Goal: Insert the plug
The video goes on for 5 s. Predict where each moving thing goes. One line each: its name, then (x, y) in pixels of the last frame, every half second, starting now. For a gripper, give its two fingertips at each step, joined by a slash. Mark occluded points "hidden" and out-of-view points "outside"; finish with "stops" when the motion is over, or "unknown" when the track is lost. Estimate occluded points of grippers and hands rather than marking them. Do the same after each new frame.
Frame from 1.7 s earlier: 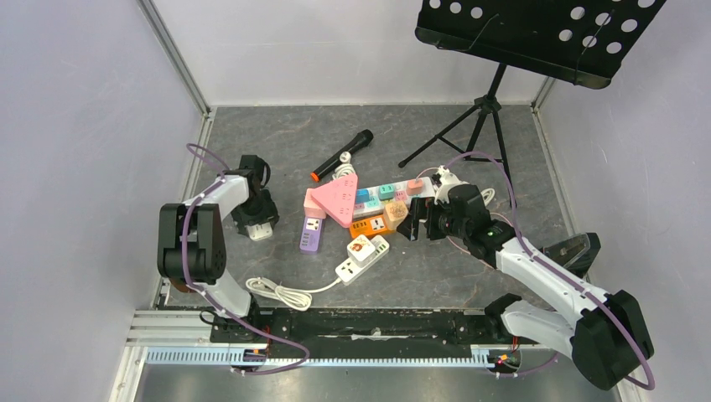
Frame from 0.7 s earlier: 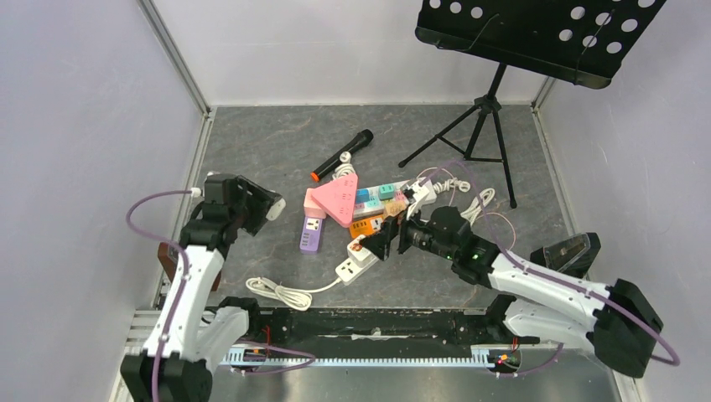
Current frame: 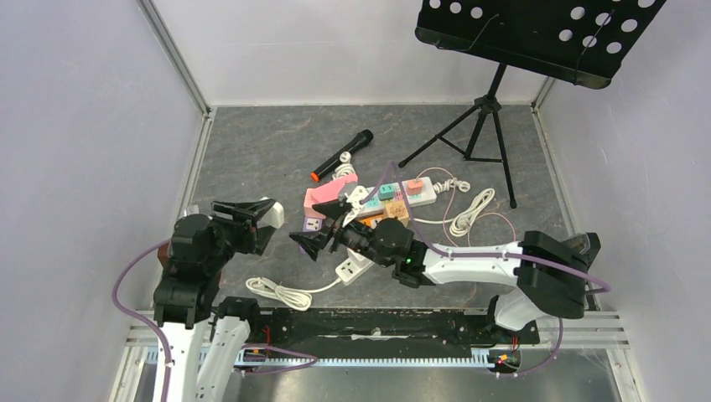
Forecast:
white plug adapter: (272, 214) (273, 216) (273, 217) hidden hidden hidden (353, 195) (353, 195) (352, 199) (348, 207) (350, 215)
robot's left gripper: (274, 222)/(272, 200) (272, 227)/(270, 206) (273, 231)/(271, 209) (267, 219)/(267, 194) (286, 205)/(300, 187) (303, 192)/(320, 183) (303, 192)/(321, 186) (307, 192)/(324, 186) (299, 191)/(318, 185) (320, 179)/(332, 187) (339, 212)/(345, 227)
robot's right gripper: (291, 232)/(312, 206) (264, 224)/(284, 202) (260, 217)/(263, 213) (286, 201)/(290, 197) (358, 184)/(363, 182) (353, 187)/(357, 187) (347, 190)/(352, 191) (350, 191)/(355, 192) (348, 190)/(353, 190) (343, 210)/(345, 207) (348, 227)/(348, 221)

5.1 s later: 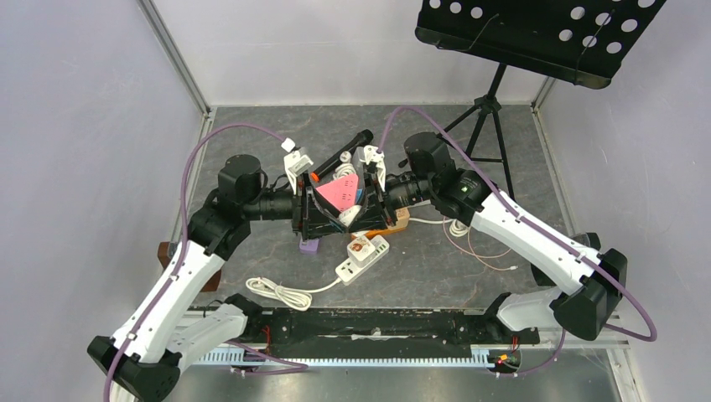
white plug adapter: (350, 215) (351, 217) (353, 220) (354, 223) (355, 219) (353, 204) (350, 193) (337, 193) (341, 213) (345, 229) (341, 227)
robot's left gripper: (341, 215)/(346, 228) (348, 223)/(349, 227) (347, 215)/(351, 229) (350, 220)/(352, 229) (349, 219)/(349, 220) (341, 205)/(341, 206) (339, 195)/(339, 195) (334, 191)/(339, 204) (331, 221)/(338, 238) (340, 228)/(346, 244) (344, 239)/(345, 242)
robot's right gripper: (348, 227)/(348, 222) (349, 230)/(349, 225) (350, 235)/(348, 230) (350, 237)/(349, 231) (356, 251)/(351, 223) (361, 240)/(361, 212) (361, 206)/(358, 189) (345, 191)/(345, 188) (348, 222)/(347, 218) (347, 231)/(347, 226) (343, 229)/(342, 225)

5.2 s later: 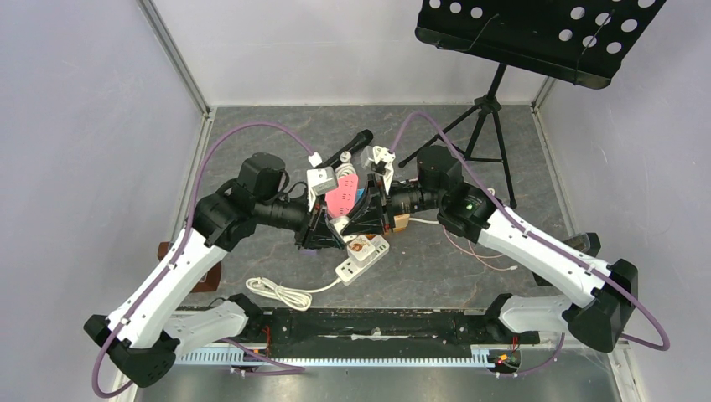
white plug adapter: (340, 225) (339, 225) (341, 216) (340, 197) hidden hidden hidden hidden hidden hidden hidden
robot's left gripper: (344, 239)/(345, 243) (342, 236)/(343, 240) (339, 225)/(341, 228) (340, 200)/(344, 202) (338, 192)/(343, 193) (343, 190)/(348, 191) stops
robot's right gripper: (342, 229)/(342, 225) (341, 230)/(340, 226) (344, 227)/(350, 197) (381, 207)/(407, 194) (394, 208)/(422, 200) (398, 209)/(426, 202) (399, 211)/(428, 204) (400, 211)/(428, 204) (397, 215)/(418, 211) (393, 213)/(412, 211) (379, 192)/(397, 190)

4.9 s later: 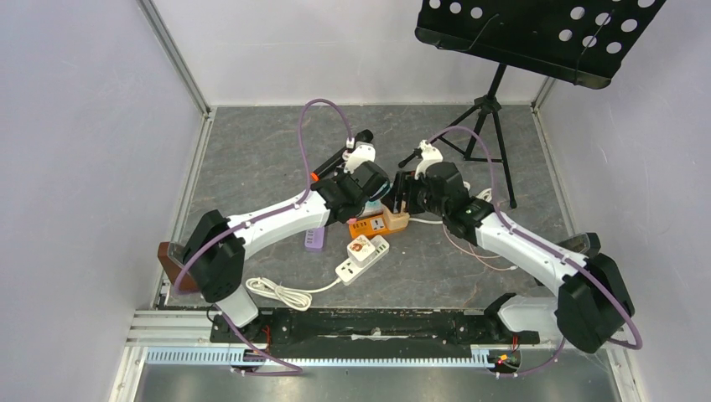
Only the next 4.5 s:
robot's left gripper: (345, 191)/(349, 191) (338, 191)/(355, 194) (340, 189)/(353, 191) (345, 187)/(350, 188) (345, 186)/(350, 187) (344, 185)/(349, 185) (340, 183)/(350, 184) (322, 178)/(350, 178) (262, 185)/(292, 182) (226, 206)/(255, 205)
robot's right gripper: (383, 199)/(402, 197) (374, 188)/(392, 185) (376, 183)/(394, 180) (377, 185)/(395, 183) (379, 185)/(397, 183) (381, 186)/(399, 184) (382, 188)/(401, 186) (387, 179)/(411, 176) (434, 178)/(468, 174) (531, 178)/(573, 186)

